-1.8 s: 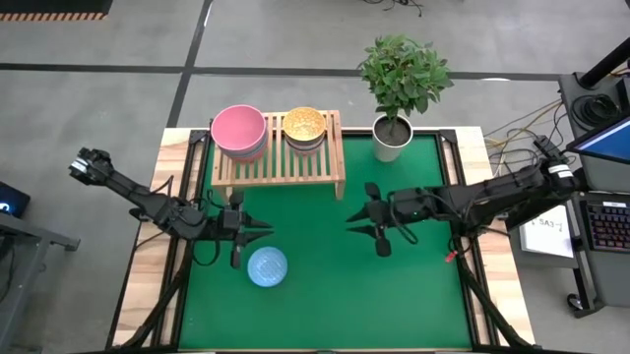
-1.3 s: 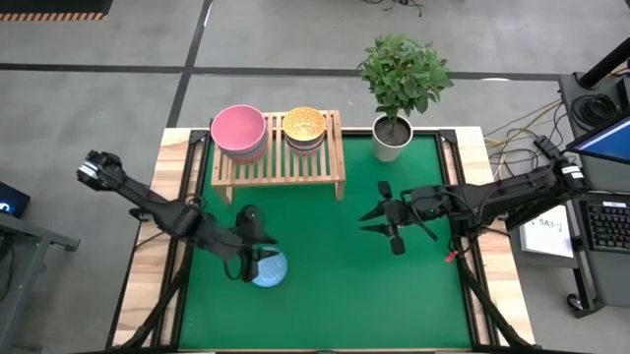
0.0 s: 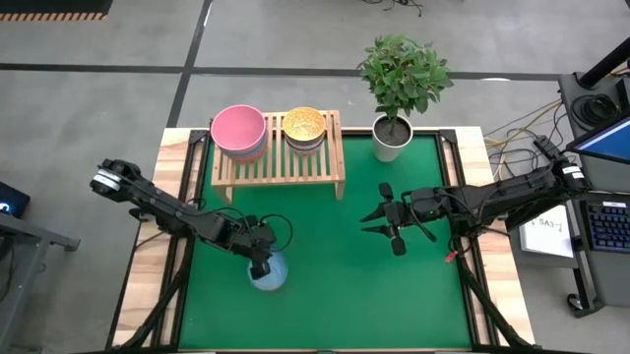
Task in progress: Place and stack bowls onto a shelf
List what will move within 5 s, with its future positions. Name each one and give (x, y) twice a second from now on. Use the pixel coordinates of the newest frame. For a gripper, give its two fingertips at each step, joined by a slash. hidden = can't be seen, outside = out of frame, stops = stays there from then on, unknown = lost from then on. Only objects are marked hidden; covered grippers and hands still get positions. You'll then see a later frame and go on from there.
blue patterned bowl: (268, 270) (267, 273) (278, 276) (289, 215) (292, 152) (298, 117) (302, 115) (301, 117) (299, 120) stops
robot's left gripper: (270, 249)/(272, 255) (268, 249)/(270, 259) (276, 258)/(276, 258) (284, 207)/(284, 207) (282, 133)/(282, 133) (284, 99)/(285, 99) (289, 98)/(289, 98) (289, 98)/(289, 98) (287, 104)/(287, 104) stops

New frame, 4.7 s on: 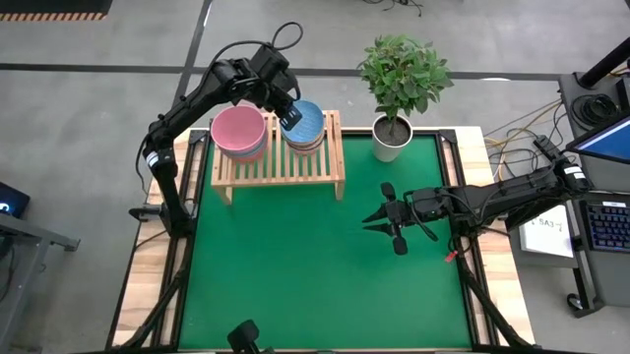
robot's left gripper: (293, 107)/(293, 108) (291, 104)/(292, 106) (287, 93)/(291, 98) (289, 137)/(290, 138) (284, 157)/(284, 157) (279, 155)/(279, 156) (283, 156)/(283, 156) (282, 147)/(282, 147) (287, 146)/(287, 146) (291, 142)/(291, 142) (292, 143)/(292, 143)
robot's right gripper: (362, 228)/(361, 224) (362, 228)/(361, 224) (362, 227)/(361, 223) (358, 206)/(359, 202) (344, 163)/(344, 162) (318, 111)/(318, 111) (316, 103)/(316, 103) (319, 101)/(319, 101) (319, 101)/(319, 101) (320, 103)/(320, 103) (320, 106)/(320, 106)

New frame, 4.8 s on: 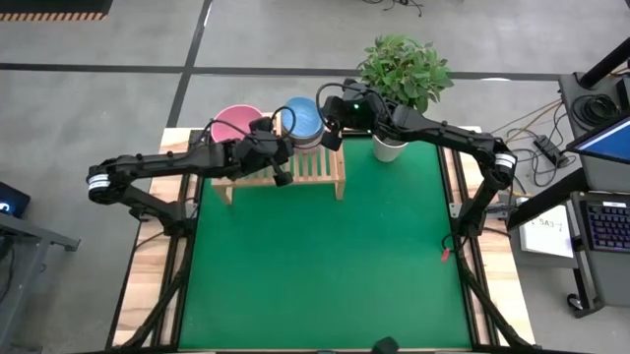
robot's left gripper: (293, 143)/(293, 143) (287, 140)/(287, 140) (290, 140)/(290, 140) (291, 141)/(291, 141) (286, 157)/(286, 157) (255, 178)/(255, 178) (245, 186)/(245, 186) (242, 193)/(242, 193) (246, 199)/(246, 199) (247, 211)/(247, 211) (250, 212)/(250, 212)
robot's right gripper: (319, 108)/(319, 108) (319, 100)/(319, 100) (319, 101)/(319, 101) (319, 107)/(319, 107) (319, 118)/(319, 118) (334, 171)/(334, 171) (363, 183)/(363, 183) (385, 193)/(385, 193) (403, 202)/(403, 202) (403, 214)/(403, 214) (397, 218)/(397, 218)

